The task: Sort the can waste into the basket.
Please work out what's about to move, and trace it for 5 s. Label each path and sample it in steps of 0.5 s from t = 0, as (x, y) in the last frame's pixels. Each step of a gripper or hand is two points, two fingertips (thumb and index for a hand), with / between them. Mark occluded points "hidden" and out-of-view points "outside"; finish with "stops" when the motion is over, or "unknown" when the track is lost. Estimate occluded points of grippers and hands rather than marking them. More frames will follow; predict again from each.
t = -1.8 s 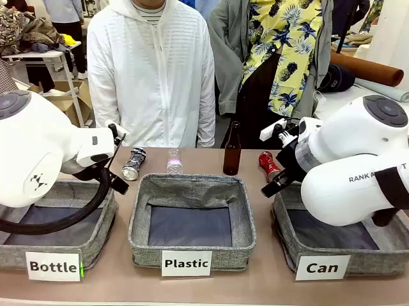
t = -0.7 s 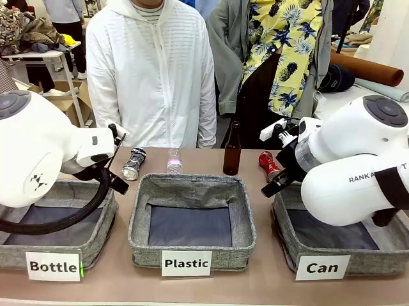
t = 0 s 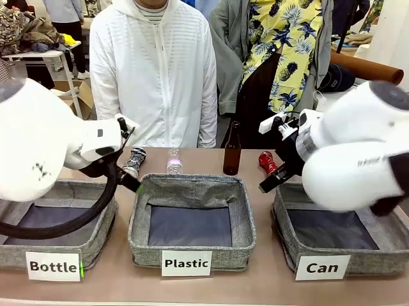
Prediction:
large clear plastic bottle: hidden (302, 161) (302, 161) (302, 161) (304, 156) (305, 151) (289, 163) (260, 186) (231, 209) (222, 218) (228, 218)
hand on the left: outside outside outside outside outside (132, 145)/(127, 150) (149, 154)/(139, 162) (177, 168)/(161, 182) (204, 183)/(182, 202) (201, 169)/(183, 186) (176, 136)/(170, 146)
hand on the right: outside outside outside outside outside (288, 150)/(316, 143) (270, 149)/(293, 144) (239, 147)/(255, 146) (209, 144)/(217, 147) (198, 145)/(202, 149) (199, 147)/(204, 151)
robot's left gripper: (138, 191)/(116, 177) (107, 174)/(105, 171) outside outside outside outside outside outside outside (28, 120)/(36, 144) (9, 104)/(17, 127)
robot's right gripper: (282, 175)/(260, 189) (314, 154)/(307, 144) outside outside outside (365, 145)/(352, 125) (363, 149)/(350, 129) (398, 158)/(390, 136) (389, 158)/(379, 136) stops

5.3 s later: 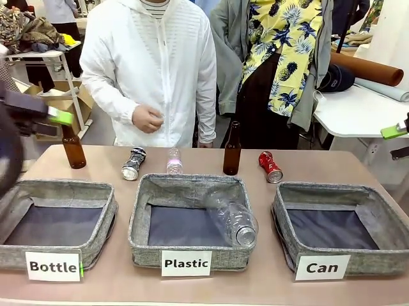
brown glass bottle: (72, 143) (72, 143) (72, 143) (69, 139) (55, 156) (38, 190) (25, 217) (30, 218) stops
hand on the left: (162, 116)/(162, 122) (144, 122)/(144, 129) (77, 130)/(69, 143) (85, 140)/(67, 154) (70, 150)/(56, 160) (52, 169)/(35, 173) (49, 174)/(33, 175) (111, 133)/(109, 139) outside outside outside
hand on the right: (200, 149)/(204, 152) outside outside outside outside outside (198, 149)/(203, 153) outside outside outside (220, 140)/(245, 141)
robot's left gripper: (68, 120)/(57, 131) (113, 146)/(89, 147) (99, 120)/(72, 128) (64, 123)/(39, 133) outside outside outside outside (21, 96)/outside (90, 138)/(59, 146) (92, 138)/(62, 146)

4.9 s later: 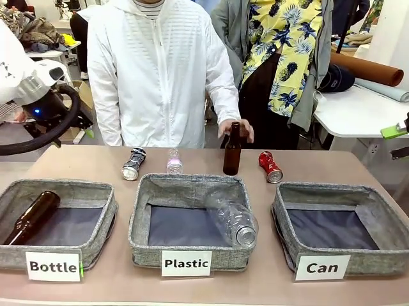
brown glass bottle: (233, 150) (233, 149) (223, 142) (173, 112) (120, 115) (58, 202) (69, 224) (68, 224) (64, 224) stops
hand on the left: outside outside outside outside (125, 119)/(124, 130) (79, 200)/(46, 212) (96, 191)/(64, 201) (145, 111)/(145, 115) (165, 116)/(166, 121) stops
hand on the right: (219, 136)/(247, 135) (223, 151)/(239, 158) (214, 141)/(228, 149) (167, 111)/(171, 120) (144, 98)/(144, 109) (175, 120)/(176, 129) (180, 119)/(180, 126) (178, 118)/(178, 126) (173, 138)/(180, 144) (164, 154)/(184, 166) (168, 158)/(189, 170)
robot's left gripper: (91, 138)/(61, 146) (124, 146)/(96, 152) (124, 143)/(97, 149) (16, 130)/(2, 143) outside outside outside outside (62, 111)/(35, 129) (108, 143)/(80, 151) (126, 152)/(100, 158)

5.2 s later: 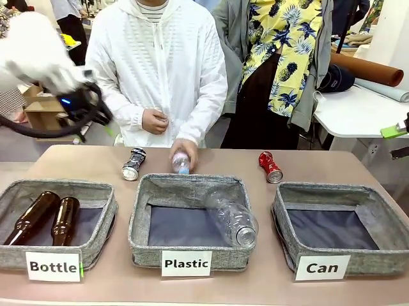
small plastic bottle with pink label: (181, 161) (178, 190) (175, 220) (178, 228) (181, 228) stops
crushed black and silver can: (134, 164) (134, 164) (134, 164) (134, 164) (134, 164) (134, 164) (134, 164) (134, 164) (133, 163) (130, 160) (109, 161)
hand on the left: (167, 117)/(167, 123) (164, 121)/(165, 127) (162, 124)/(163, 131) (167, 121)/(168, 128) (171, 119)/(171, 126) outside outside outside outside outside outside
hand on the right: (171, 158)/(190, 170) (167, 188)/(189, 203) (163, 213)/(193, 231) (186, 165)/(203, 175) (204, 136)/(208, 140) (204, 148)/(208, 152) outside outside outside outside outside
robot's left gripper: (115, 141)/(90, 146) outside outside (46, 126)/(27, 141) (109, 150)/(84, 154) (135, 158)/(112, 156) (141, 167)/(119, 163) (142, 170)/(123, 167) (134, 170)/(130, 170) (137, 169)/(128, 167) (123, 153)/(113, 151)

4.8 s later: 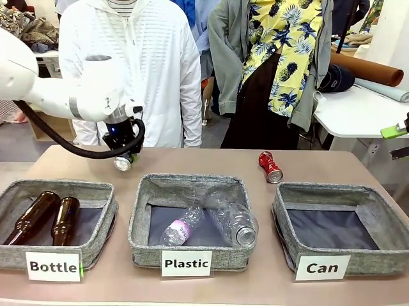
crushed black and silver can: (128, 154) (82, 171) (50, 198) (66, 199) (185, 187) (299, 174) (348, 188) (344, 208) (328, 240) (328, 238) (326, 235)
robot's left gripper: (135, 160)/(125, 159) (88, 182)/(80, 177) (49, 213)/(49, 204) (67, 214)/(65, 205) (162, 203)/(161, 188) (299, 185)/(297, 170) (354, 208)/(351, 194) (359, 208)/(349, 177) (359, 209)/(350, 179) (325, 186)/(317, 155) (204, 128)/(190, 103)
robot's right gripper: (389, 156)/(380, 135) (389, 156)/(380, 135) (389, 156)/(380, 135) (389, 156)/(380, 135) (400, 152)/(391, 131) outside outside outside outside outside outside/(403, 126)

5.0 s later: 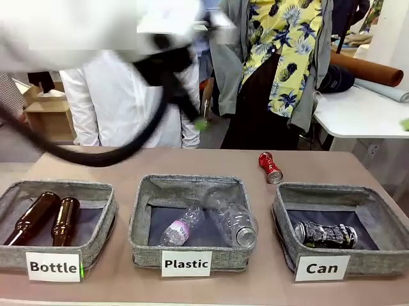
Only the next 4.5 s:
robot's left gripper: (204, 128)/(190, 103) (65, 123)/(75, 119) (7, 121)/(44, 133) (16, 109)/(49, 119) stops
robot's right gripper: outside/(403, 126) (329, 152)/(326, 127) (331, 152)/(333, 120) (324, 156)/(326, 123) (325, 155)/(327, 123) (291, 151)/(273, 138) (297, 141)/(274, 142) (286, 140)/(262, 139) (278, 159)/(254, 157) (279, 173)/(255, 171)

